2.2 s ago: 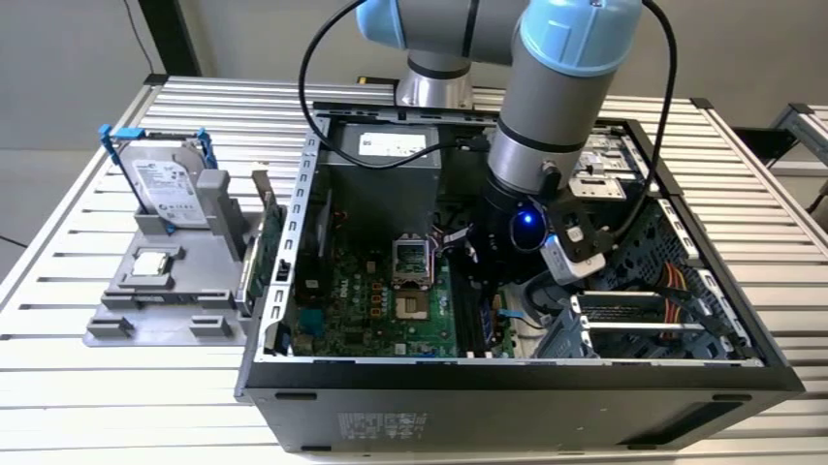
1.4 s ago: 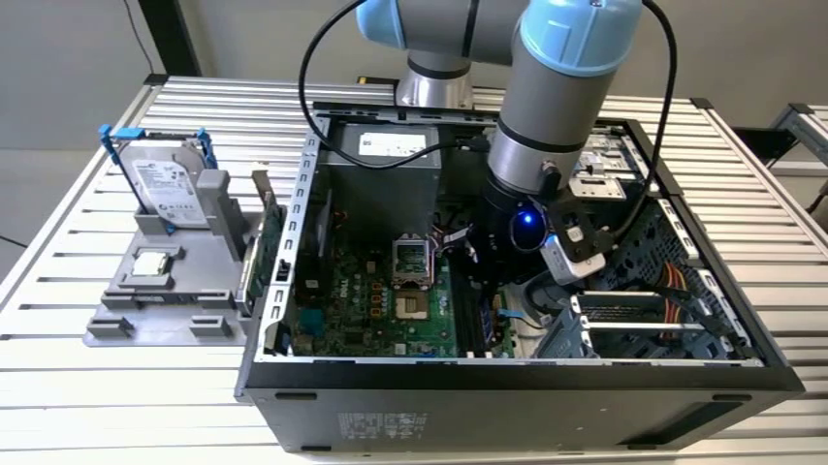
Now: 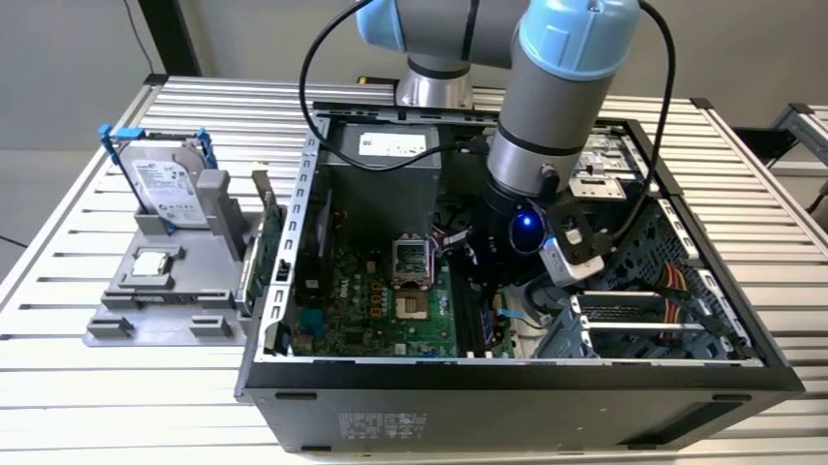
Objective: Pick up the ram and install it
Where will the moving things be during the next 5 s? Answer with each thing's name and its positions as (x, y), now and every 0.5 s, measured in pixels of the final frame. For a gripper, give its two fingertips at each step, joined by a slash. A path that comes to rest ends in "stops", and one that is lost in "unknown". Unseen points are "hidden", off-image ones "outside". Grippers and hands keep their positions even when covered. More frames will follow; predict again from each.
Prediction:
gripper: (483, 301)/(483, 301) (483, 301)/(483, 301) (520, 296)/(450, 291) (521, 294)/(451, 290) (526, 283)/(453, 279) (529, 278)/(455, 274) (489, 283)/(489, 283) stops

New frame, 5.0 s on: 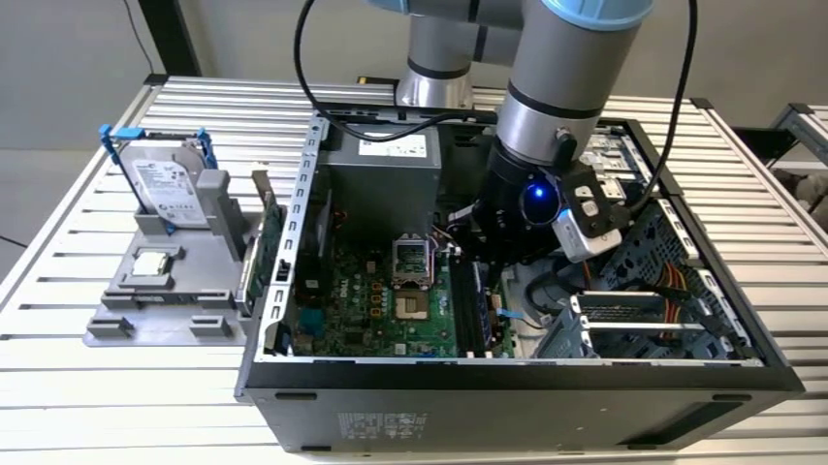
gripper: (489, 281)/(489, 281) (489, 281)/(489, 281) (487, 276)/(487, 276) (485, 265)/(485, 265) stops

